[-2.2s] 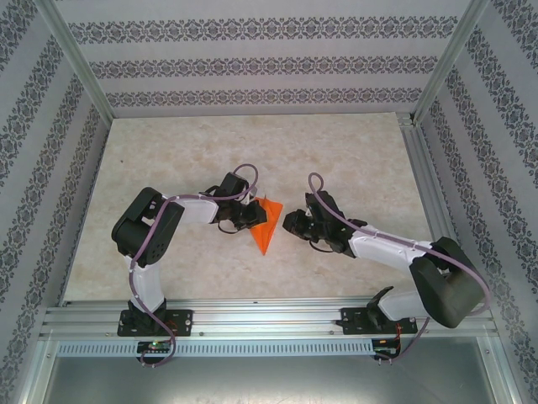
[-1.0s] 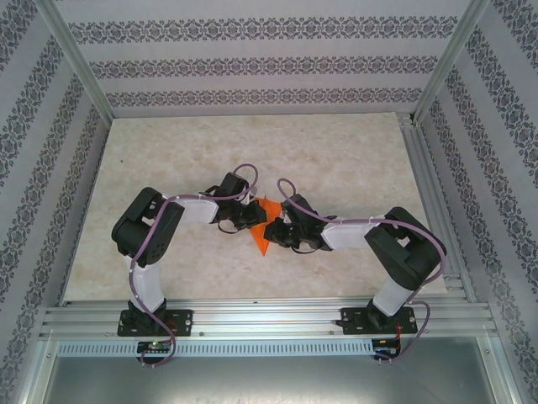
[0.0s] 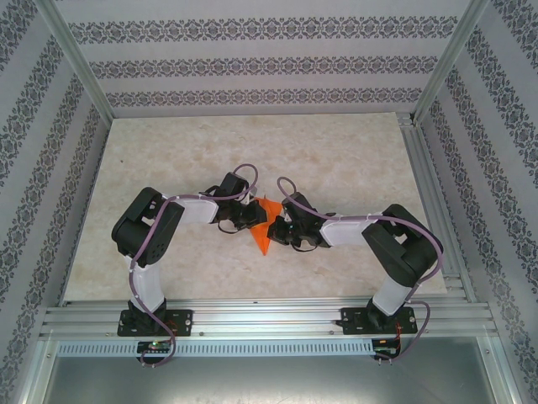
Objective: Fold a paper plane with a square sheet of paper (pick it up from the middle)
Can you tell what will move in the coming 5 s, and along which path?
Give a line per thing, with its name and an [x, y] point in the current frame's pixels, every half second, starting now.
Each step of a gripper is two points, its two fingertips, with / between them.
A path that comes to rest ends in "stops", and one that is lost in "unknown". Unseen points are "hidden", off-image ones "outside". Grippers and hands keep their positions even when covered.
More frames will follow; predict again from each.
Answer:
robot's left gripper: [265, 223]/[267, 222] [265, 223]/[268, 221] [266, 223]/[268, 222] [266, 223]/[268, 222] [266, 223]/[268, 222] [265, 221]/[268, 220] [265, 215]/[267, 214] [265, 206]/[268, 204] [267, 198]/[270, 196] [263, 181]/[266, 179] [268, 200]/[270, 198]

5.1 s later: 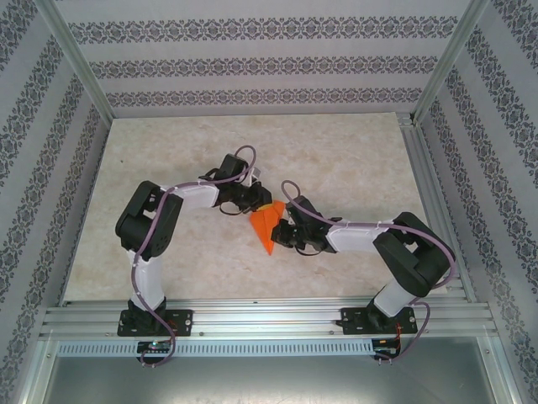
robot's right gripper: [272, 238]/[272, 238] [273, 238]/[273, 238] [264, 229]/[264, 229] [268, 235]/[268, 235] [268, 233]/[268, 233] [262, 228]/[262, 228] [262, 232]/[262, 232] [261, 241]/[261, 241] [263, 247]/[263, 247] [260, 245]/[261, 245] [265, 250]/[265, 250]

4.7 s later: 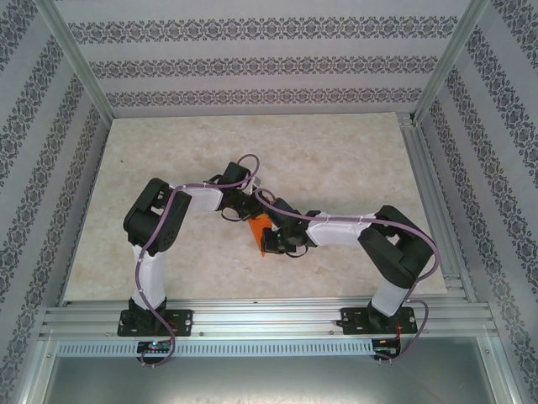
robot's left gripper: [269, 214]/[271, 213] [269, 214]/[271, 213] [269, 214]/[271, 213] [269, 214]/[271, 213] [268, 213]/[271, 211] [245, 194]/[255, 189] [233, 229]/[243, 221] [245, 236]/[256, 228] [251, 247]/[262, 240] [257, 245]/[267, 239] [260, 245]/[269, 240]
robot's right gripper: [264, 250]/[264, 250] [263, 248]/[264, 248] [262, 252]/[263, 253] [262, 254]/[263, 254] [265, 251]/[268, 251] [267, 230]/[273, 231] [269, 226]/[271, 226] [275, 230]/[276, 230] stops

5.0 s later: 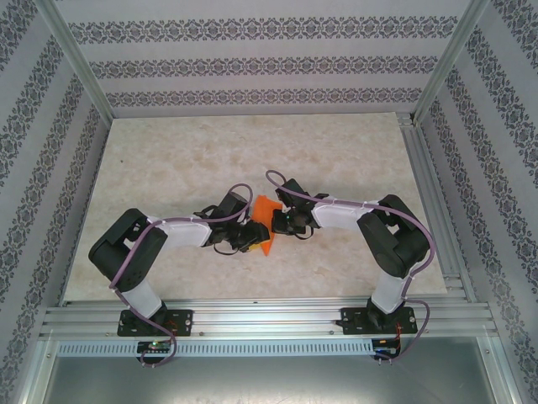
orange folded paper: [266, 221] [266, 220] [266, 220] [266, 219] [266, 218] [268, 218] [255, 204] [274, 221] [286, 231] [286, 232] [290, 235]
robot's left gripper: [260, 245]/[269, 240] [262, 240]/[270, 234] [260, 239]/[268, 233] [261, 238]/[268, 233] [263, 241]/[270, 237] [266, 238]/[267, 238] [251, 226]/[252, 226] [268, 246]/[269, 246] [274, 255]/[283, 261] [251, 232]/[268, 234] [266, 243]/[280, 244]
robot's right gripper: [274, 230]/[276, 230] [274, 230]/[276, 230] [274, 230]/[276, 230] [274, 230]/[276, 230] [274, 230]/[275, 230] [274, 227]/[276, 227] [300, 213]/[303, 214] [334, 226]/[339, 228] [332, 231]/[337, 234] [303, 241]/[309, 244] [295, 243]/[301, 246]

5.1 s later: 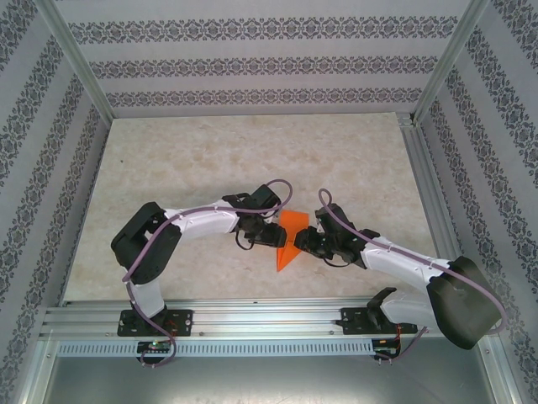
orange folded paper: [291, 236] [291, 236] [291, 236] [291, 236] [286, 239] [284, 239] [281, 236] stops
robot's left gripper: [267, 242]/[281, 244] [269, 238]/[284, 239] [275, 239]/[290, 240] [278, 239]/[283, 239] [271, 244]/[273, 243] [270, 242]/[272, 242] [260, 236]/[271, 233] [269, 247]/[281, 252] [280, 251]/[291, 258] [275, 252]/[288, 261] [269, 256]/[283, 264]
robot's right gripper: [295, 243]/[302, 246] [298, 246]/[300, 247] [303, 242]/[306, 243] [303, 243]/[308, 246] [298, 243]/[305, 247] [294, 240]/[299, 243] [294, 235]/[294, 235] stops

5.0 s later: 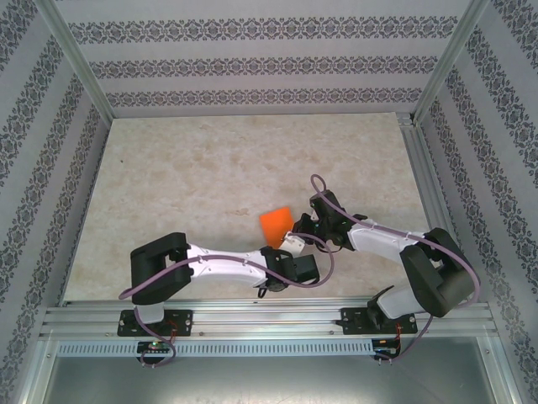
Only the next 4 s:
robot's left gripper: [270, 256]/[284, 264] [270, 254]/[285, 262] [276, 252]/[284, 257] [278, 253]/[279, 254] [277, 256]/[278, 256] [274, 255]/[275, 255] [279, 255]/[280, 255] [282, 256]/[283, 256] [284, 254]/[287, 255]
robot's right gripper: [293, 234]/[293, 234] [294, 234]/[294, 234] [293, 233]/[293, 233] [293, 232]/[294, 232] [296, 230]/[301, 235] [301, 232]/[308, 237] [290, 236]/[296, 240] stops

